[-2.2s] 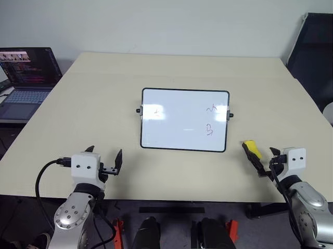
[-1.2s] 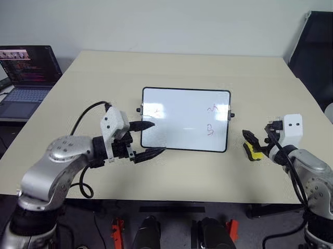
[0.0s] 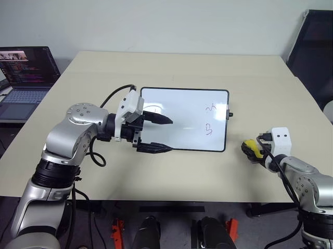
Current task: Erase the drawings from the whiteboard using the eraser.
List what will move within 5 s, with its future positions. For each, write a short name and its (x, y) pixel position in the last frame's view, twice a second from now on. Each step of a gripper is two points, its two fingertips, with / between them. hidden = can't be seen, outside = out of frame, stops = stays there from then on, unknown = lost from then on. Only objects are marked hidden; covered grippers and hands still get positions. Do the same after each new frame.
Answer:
yellow and black eraser: (252, 150) (249, 146) (229, 127) (212, 103) (217, 100) (218, 102) (217, 109) (216, 116) (213, 115) (209, 114) (208, 115)
left gripper: (173, 122)/(174, 149) (168, 125)/(172, 149) (162, 124)/(170, 146) (161, 120)/(171, 141) (163, 122)/(172, 142) (164, 122)/(172, 143) (163, 122)/(172, 143) (161, 123)/(170, 144) (159, 124)/(168, 144) (157, 125)/(166, 145) (148, 132)/(158, 151)
right gripper: (241, 145)/(262, 141) (239, 141)/(253, 139) (219, 124)/(233, 121) (203, 103)/(217, 99) (210, 101)/(222, 96) (213, 104)/(224, 98) (212, 112)/(223, 105) (211, 119)/(221, 111) (208, 118)/(217, 110) (205, 117)/(214, 109) (197, 114)/(210, 107)

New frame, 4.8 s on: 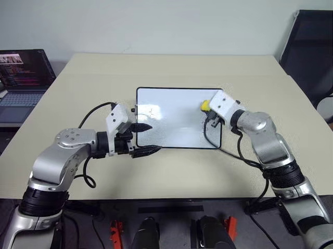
yellow and black eraser: (209, 108) (209, 119) (212, 124) (213, 123) (214, 124) (214, 138) (218, 127) (221, 120) (211, 137) (176, 133) (154, 110)
left gripper: (153, 128)/(162, 147) (149, 135)/(158, 154) (156, 137)/(163, 158) (160, 139)/(166, 161) (159, 140)/(166, 162) (159, 140)/(165, 162) (158, 140)/(165, 162) (157, 140)/(164, 161) (144, 131)/(155, 150) (110, 133)/(126, 148) (113, 132)/(129, 147)
right gripper: (202, 110)/(213, 104) (198, 118)/(210, 111) (204, 124)/(215, 117) (208, 126)/(218, 118) (210, 128)/(219, 119) (210, 141)/(217, 132) (213, 131)/(221, 122) (216, 124)/(225, 115) (202, 139)/(212, 131) (164, 134)/(175, 126) (149, 115)/(155, 105)

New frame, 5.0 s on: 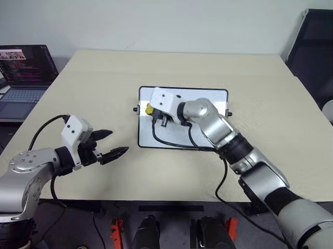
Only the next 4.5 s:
yellow and black eraser: (154, 110) hidden hidden hidden hidden hidden (205, 126) (248, 137) (253, 139) (252, 139)
left gripper: (113, 132)/(129, 147) (117, 131)/(132, 147) (119, 132)/(133, 148) (120, 131)/(134, 148) (119, 131)/(133, 147) (119, 129)/(134, 145) (158, 121)/(167, 143) (199, 125)/(202, 148) (214, 126)/(214, 150) (195, 115)/(201, 139)
right gripper: (149, 115)/(155, 105) (148, 119)/(151, 107) (152, 127)/(154, 115) (147, 118)/(150, 106) (140, 114)/(144, 101) (143, 129)/(145, 117) (195, 127)/(206, 119) (239, 134)/(251, 130) (246, 133)/(259, 131) (243, 123)/(266, 122)

